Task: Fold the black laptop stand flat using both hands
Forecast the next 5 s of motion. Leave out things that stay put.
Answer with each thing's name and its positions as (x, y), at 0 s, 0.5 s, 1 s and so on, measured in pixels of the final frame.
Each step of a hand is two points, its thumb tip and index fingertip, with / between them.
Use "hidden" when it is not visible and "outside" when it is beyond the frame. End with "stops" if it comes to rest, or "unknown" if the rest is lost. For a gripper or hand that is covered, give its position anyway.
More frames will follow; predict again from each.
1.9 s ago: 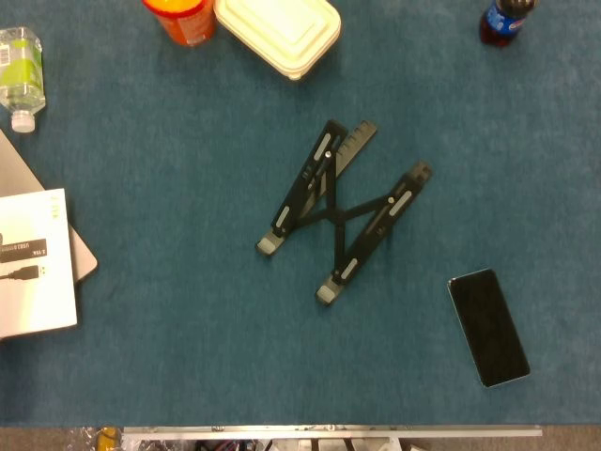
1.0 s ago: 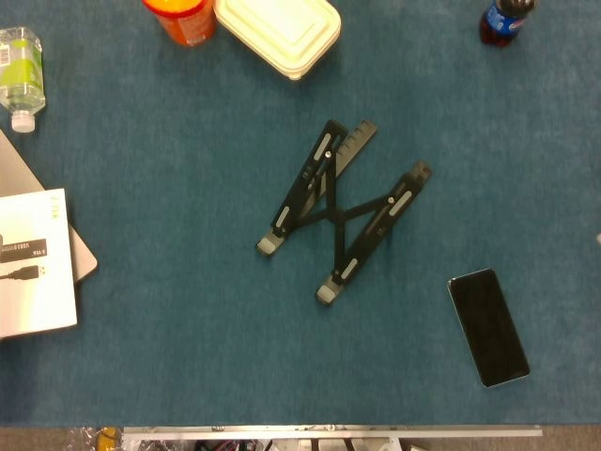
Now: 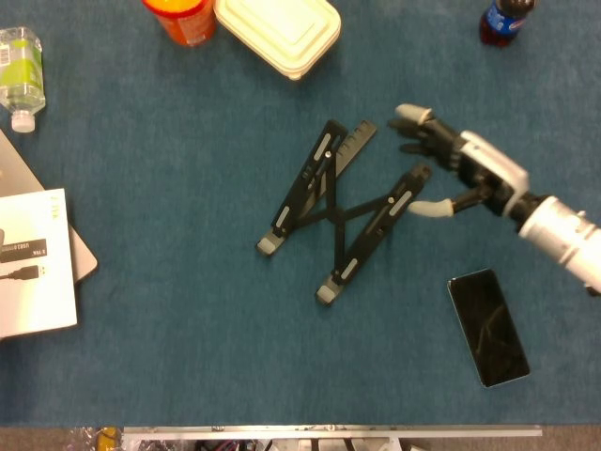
black folding laptop stand: (343, 212) (342, 213) (341, 215) (340, 216) (339, 217) (339, 217) (339, 217) (337, 218) (332, 219) stops
left robot hand: outside outside (28, 231)/(29, 169) (115, 225)/(136, 159) (188, 234)/(221, 173) (234, 244)/(274, 191) (254, 249)/(298, 200) (249, 252)/(291, 204) (239, 262)/(280, 213) (234, 269)/(275, 219) (229, 271)/(271, 222)
right robot hand: (409, 207)/(397, 109) (374, 241)/(345, 145) (352, 276)/(311, 177) (332, 306)/(282, 205) (324, 319)/(271, 219) (321, 317)/(268, 222) (318, 316)/(266, 224) (317, 322)/(263, 232) (321, 325)/(265, 231) (326, 323)/(272, 226) (340, 319)/(289, 224)

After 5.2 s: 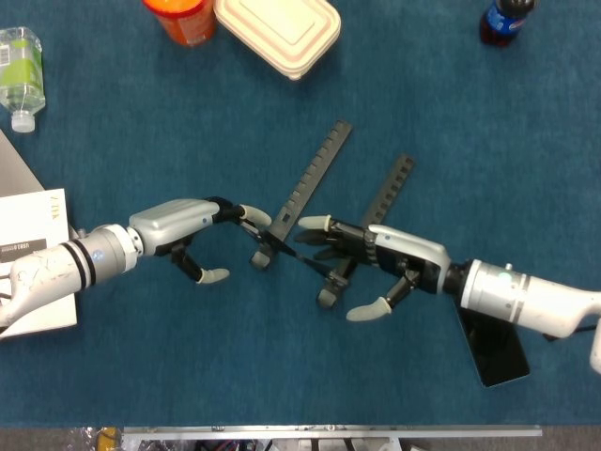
black folding laptop stand: (329, 218) (329, 220) (331, 225) (331, 226) (339, 233) (343, 237) stops
left robot hand: (227, 272)/(269, 223) (226, 273)/(268, 223) (226, 270)/(268, 221) (224, 270)/(266, 222) (224, 270)/(266, 221) (224, 259)/(266, 204) (219, 246)/(259, 181) (238, 251)/(266, 184) (251, 262)/(274, 200) (283, 264)/(300, 203) (296, 242)/(316, 179)
right robot hand: (347, 317)/(300, 222) (355, 332)/(307, 243) (365, 329)/(318, 239) (368, 345)/(319, 256) (378, 341)/(327, 251) (403, 314)/(356, 217) (415, 292)/(370, 188) (414, 252)/(374, 134) (421, 241)/(385, 120) (434, 230)/(402, 106) (443, 227)/(414, 100)

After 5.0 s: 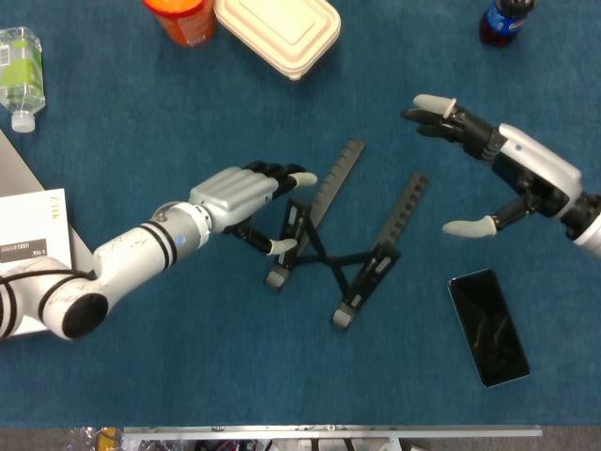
left robot hand: (296, 242)/(316, 179) (267, 226)/(301, 156) (231, 221)/(274, 160) (217, 214)/(256, 167) (224, 215)/(266, 163) (237, 222)/(282, 160) (246, 229)/(287, 166) (254, 238)/(293, 175) (256, 239)/(292, 176) (256, 241)/(291, 177) (256, 245)/(290, 180)
right robot hand: (443, 227)/(414, 100) (442, 232)/(412, 107) (440, 252)/(398, 146) (453, 267)/(396, 188) (457, 261)/(394, 199) (448, 252)/(385, 198) (439, 249)/(375, 202) (424, 245)/(362, 202) (407, 242)/(347, 200) (401, 236)/(341, 193) (395, 228)/(337, 185)

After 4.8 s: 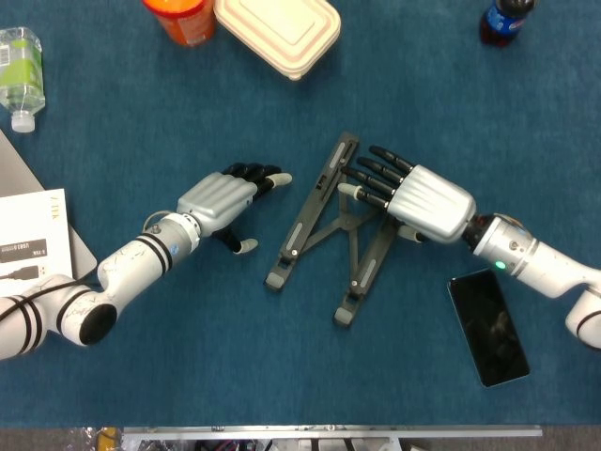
black folding laptop stand: (345, 228) (339, 226) (335, 225) (337, 225) (340, 227) (341, 233) (340, 235) (335, 237) (337, 237) (337, 239) (333, 241)
left robot hand: (256, 242)/(290, 178) (256, 248)/(291, 184) (256, 254)/(292, 192) (258, 261)/(296, 197) (258, 267)/(299, 202) (260, 273)/(301, 215) (255, 269)/(302, 207) (232, 244)/(278, 175) (213, 221)/(253, 147) (191, 203)/(224, 122) (178, 196)/(207, 111)
right robot hand: (397, 230)/(339, 187) (393, 225)/(333, 182) (390, 222)/(329, 179) (390, 219)/(331, 175) (390, 217)/(332, 172) (388, 215)/(328, 170) (384, 214)/(325, 166) (378, 216)/(316, 162) (390, 225)/(315, 182) (384, 233)/(298, 207) (375, 239)/(286, 223)

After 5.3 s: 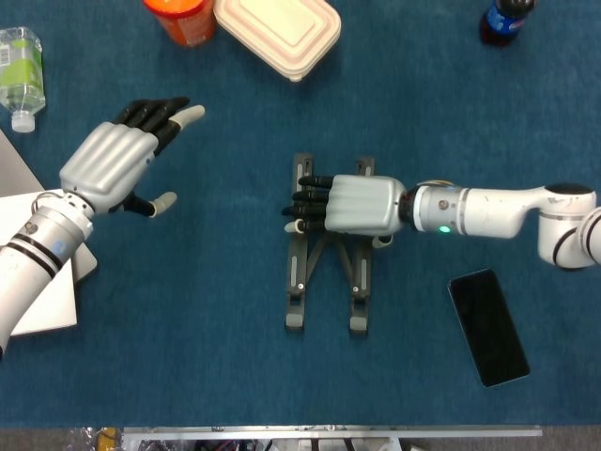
black folding laptop stand: (330, 243) (330, 243) (329, 243) (325, 243) (324, 243) (324, 244) (328, 244) (336, 241) (344, 237) stops
left robot hand: (175, 195)/(203, 110) (177, 198)/(206, 114) (174, 199)/(201, 113) (171, 197)/(198, 111) (170, 198)/(196, 110) (171, 198)/(197, 112) (173, 200)/(200, 114) (174, 199)/(201, 114) (173, 197)/(200, 111) (153, 175)/(179, 87) (84, 140)/(99, 46)
right robot hand: (373, 242)/(285, 227) (377, 247)/(289, 232) (374, 249)/(286, 235) (368, 250)/(278, 237) (365, 250)/(275, 236) (363, 250)/(274, 235) (363, 251)/(274, 233) (364, 247)/(275, 226) (366, 241)/(278, 216) (393, 201)/(314, 152) (534, 145)/(501, 54)

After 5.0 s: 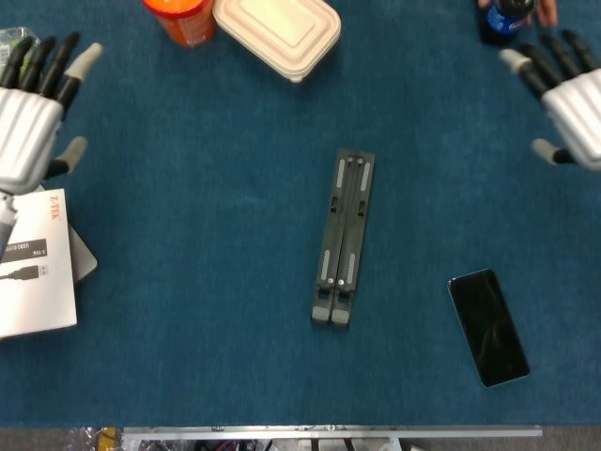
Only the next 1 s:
cream lidded lunch box: (277, 25) (362, 40) (558, 48)
Pepsi bottle: (506, 16) (521, 4) hidden
left robot hand: (84, 140)/(99, 46) (34, 184)/(41, 93) (14, 197)/(15, 105)
human hand on the left: outside (343, 14)/(320, 34) (530, 29)/(519, 55)
human hand on the right: (483, 5)/(529, 21) (510, 1)/(536, 21) outside

